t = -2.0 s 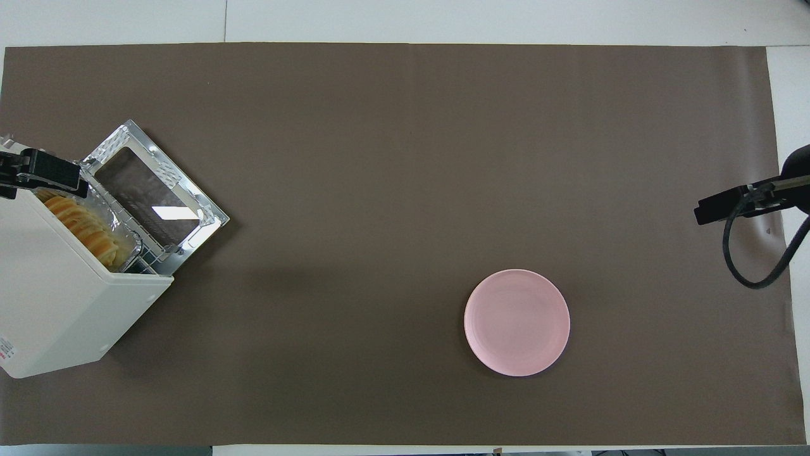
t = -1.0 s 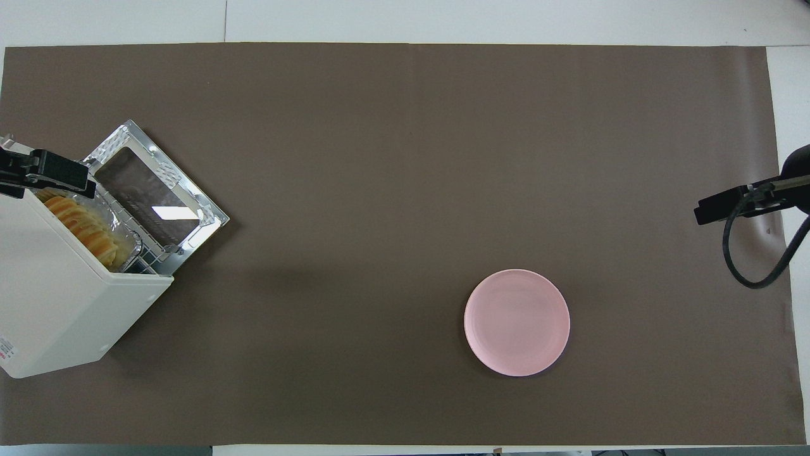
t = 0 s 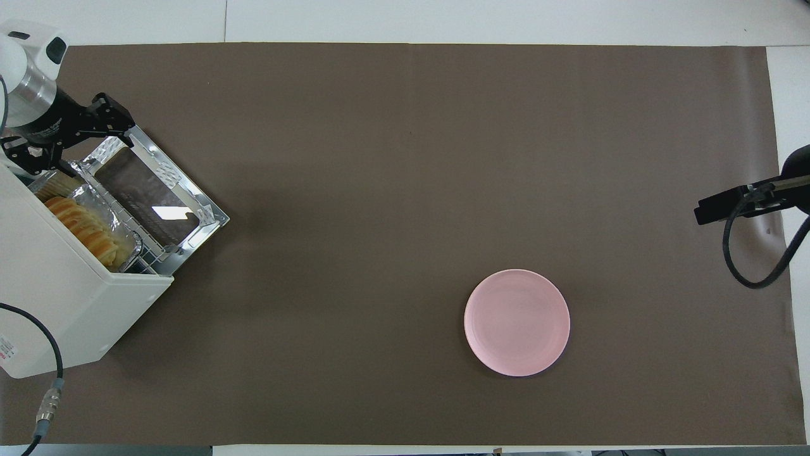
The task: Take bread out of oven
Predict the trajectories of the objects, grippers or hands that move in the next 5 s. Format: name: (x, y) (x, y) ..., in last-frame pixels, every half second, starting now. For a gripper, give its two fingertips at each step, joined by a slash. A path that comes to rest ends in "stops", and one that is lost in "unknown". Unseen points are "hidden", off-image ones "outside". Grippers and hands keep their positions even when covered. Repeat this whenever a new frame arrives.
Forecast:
aluminium foil tray: (85, 225) (85, 225) (85, 225) (85, 225) (91, 222) (132, 196) (238, 191) (335, 220) (346, 227) (375, 239) (376, 239)
golden bread roll: (84, 229) (84, 229) (84, 229) (84, 229) (90, 225) (135, 196) (238, 187) hidden hidden (376, 238) (376, 238)
robot's left gripper: (123, 141)/(69, 169) (109, 147)/(57, 176) (118, 168)/(71, 199) (133, 180)/(91, 212) (128, 199)/(110, 213) (133, 187)/(132, 188) (279, 164)/(278, 165) (380, 212)/(378, 212) (385, 227)/(384, 227) (400, 215)/(370, 221) (286, 174)/(231, 198)
robot's right gripper: (767, 202)/(702, 215) (767, 202)/(702, 215) (767, 202)/(702, 215) (769, 203)/(703, 215) (769, 203)/(703, 216) (769, 203)/(704, 216) (773, 205)/(707, 217) (774, 206)/(708, 218) (776, 206)/(710, 218) (783, 208)/(717, 219) (745, 199)/(680, 215)

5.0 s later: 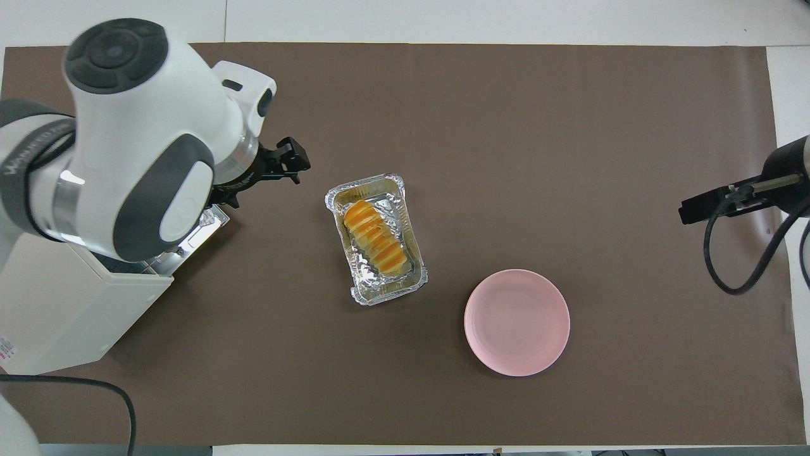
aluminium foil tray: (376, 239) (376, 239) (376, 239) (376, 239) (377, 239) (382, 236) (395, 210) (488, 160) (526, 166) stops
golden bread roll: (376, 238) (376, 238) (376, 238) (376, 238) (376, 238) (381, 235) (395, 210) (487, 160) (524, 166) stops
robot's left gripper: (293, 175)/(238, 198) (132, 182)/(69, 204) (76, 207)/(9, 220) (68, 224)/(0, 236) (66, 230)/outside (87, 226)/(19, 234) (97, 226)/(30, 232) stops
robot's right gripper: (749, 199)/(684, 214) (584, 189)/(529, 206) (462, 214)/(413, 223) (441, 211)/(398, 221) (430, 213)/(406, 220) (411, 220)/(411, 221) (432, 192)/(431, 192) (530, 145)/(529, 145) (560, 155)/(560, 155) (557, 160)/(548, 159) (585, 158)/(542, 155)

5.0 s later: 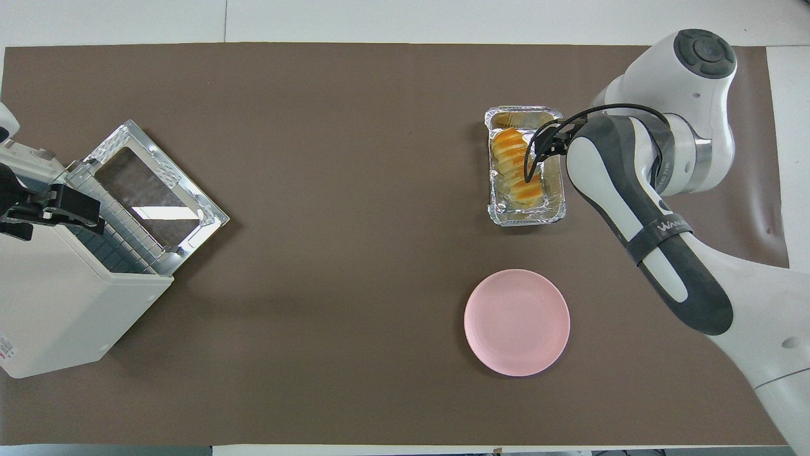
golden bread roll: (518, 166) (518, 166) (518, 166) (521, 165) (528, 163) (544, 184) (527, 243) (512, 295) (516, 317) stops
robot's right gripper: (585, 158)/(542, 156) (560, 156)/(513, 159) (546, 169)/(504, 173) (532, 170)/(517, 172) (535, 164)/(529, 165) (563, 181)/(556, 182) (528, 249)/(522, 249) (516, 312)/(510, 312) (519, 322)/(513, 322) (531, 321)/(503, 320) (557, 289)/(502, 284)

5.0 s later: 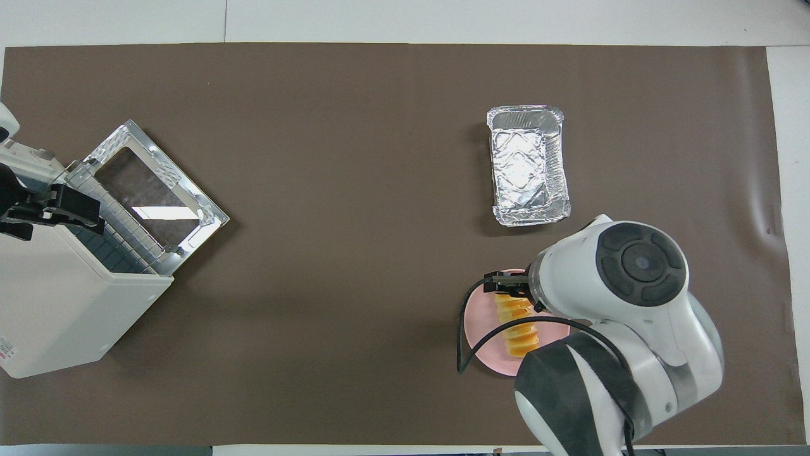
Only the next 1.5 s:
robot's right gripper: (555, 291)/(500, 287) (686, 219)/(625, 226) (772, 232)/(701, 242) (775, 228)/(705, 237)

